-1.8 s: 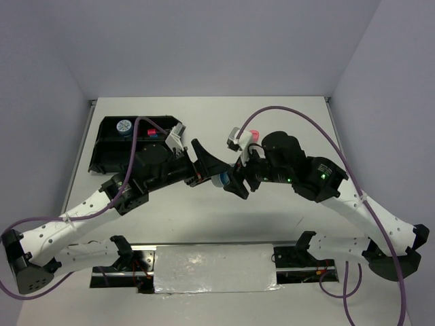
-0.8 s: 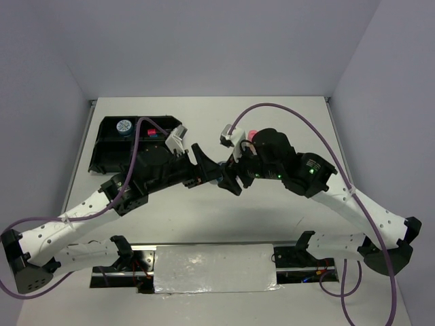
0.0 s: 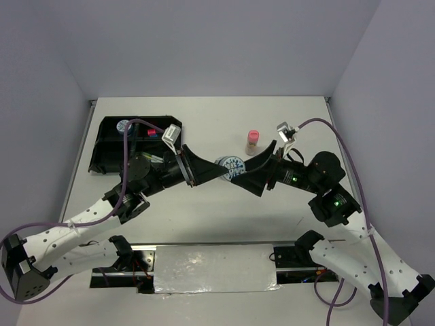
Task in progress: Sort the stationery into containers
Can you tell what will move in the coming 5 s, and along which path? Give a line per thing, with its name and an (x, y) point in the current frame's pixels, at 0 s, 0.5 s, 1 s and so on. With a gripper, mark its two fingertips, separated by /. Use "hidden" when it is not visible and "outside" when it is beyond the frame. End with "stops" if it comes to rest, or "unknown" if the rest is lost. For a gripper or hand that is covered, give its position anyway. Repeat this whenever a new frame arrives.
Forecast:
blue jar with patterned white lid: (230, 168) (229, 166) (228, 165) (229, 162) (231, 161) (232, 166) (234, 171) (233, 171) (232, 171) (221, 160) (211, 149)
robot's left gripper: (224, 169)/(227, 168) (224, 165)/(224, 166) (226, 165)/(224, 168) (218, 157)/(224, 162) (201, 160)/(214, 184) (213, 166)/(225, 194) (219, 152)/(233, 179) (223, 156)/(235, 184) (225, 157)/(236, 185) (228, 160)/(236, 181) (227, 159)/(236, 180)
robot's right gripper: (232, 178)/(238, 165) (231, 167)/(232, 163) (232, 166)/(228, 162) (232, 167)/(229, 163) (233, 159)/(234, 164) (235, 164)/(237, 168) (235, 170)/(238, 174) (235, 169)/(239, 172) (233, 172)/(237, 175) (233, 170)/(237, 173) (231, 166)/(236, 169)

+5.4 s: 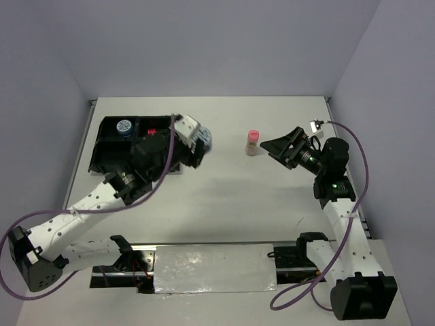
blue jar with patterned white lid: (201, 139) hidden (110, 113) (111, 117) hidden hidden hidden hidden hidden hidden (109, 133)
clear tube with pink cap: (252, 143) (252, 143) (252, 143) (252, 143) (252, 143) (252, 143) (252, 143) (252, 143) (251, 142) (241, 150) (229, 159)
robot's left gripper: (192, 134)/(208, 145) (94, 108)/(110, 101) (87, 117)/(102, 109) (95, 127)/(109, 120) (97, 127)/(112, 119) (95, 129)/(113, 118) (96, 120)/(115, 106) (122, 150)/(145, 144) (132, 158)/(154, 154) (174, 148)/(195, 155) (217, 152)/(230, 171)
robot's right gripper: (262, 143)/(269, 152) (265, 158)/(275, 159) (262, 173)/(270, 171) (265, 180)/(272, 172) (265, 181)/(273, 173) (265, 181)/(273, 173) (249, 170)/(263, 173) (248, 139)/(268, 140) (248, 139)/(259, 138) (230, 143)/(238, 142) (229, 157)/(234, 155)

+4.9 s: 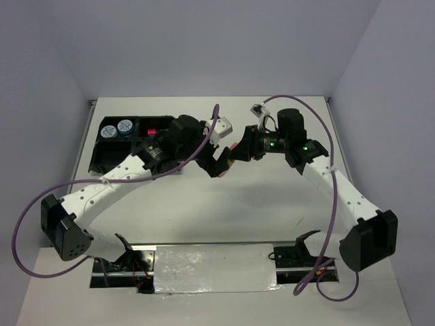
clear tube with pink cap: (228, 160) (229, 157) (175, 152) (111, 146) (112, 148) (115, 149) (117, 150) (119, 151) (119, 153) (116, 157) (114, 160)
robot's left gripper: (214, 148)/(228, 166) (222, 160)/(230, 173) (163, 141)/(176, 142) (103, 151)/(109, 138) (108, 156)/(112, 143) (110, 157)/(114, 144) (112, 156)/(116, 142) (114, 158)/(118, 145) (112, 161)/(117, 141) (108, 139)/(118, 120) (99, 154)/(125, 146)
robot's right gripper: (227, 155)/(233, 153) (227, 157)/(232, 155) (262, 143)/(273, 148) (263, 153)/(275, 155) (262, 159)/(274, 160) (262, 159)/(274, 161) (262, 160)/(274, 161) (261, 160)/(273, 161) (260, 161)/(272, 162) (263, 155)/(278, 156) (302, 148)/(330, 148)

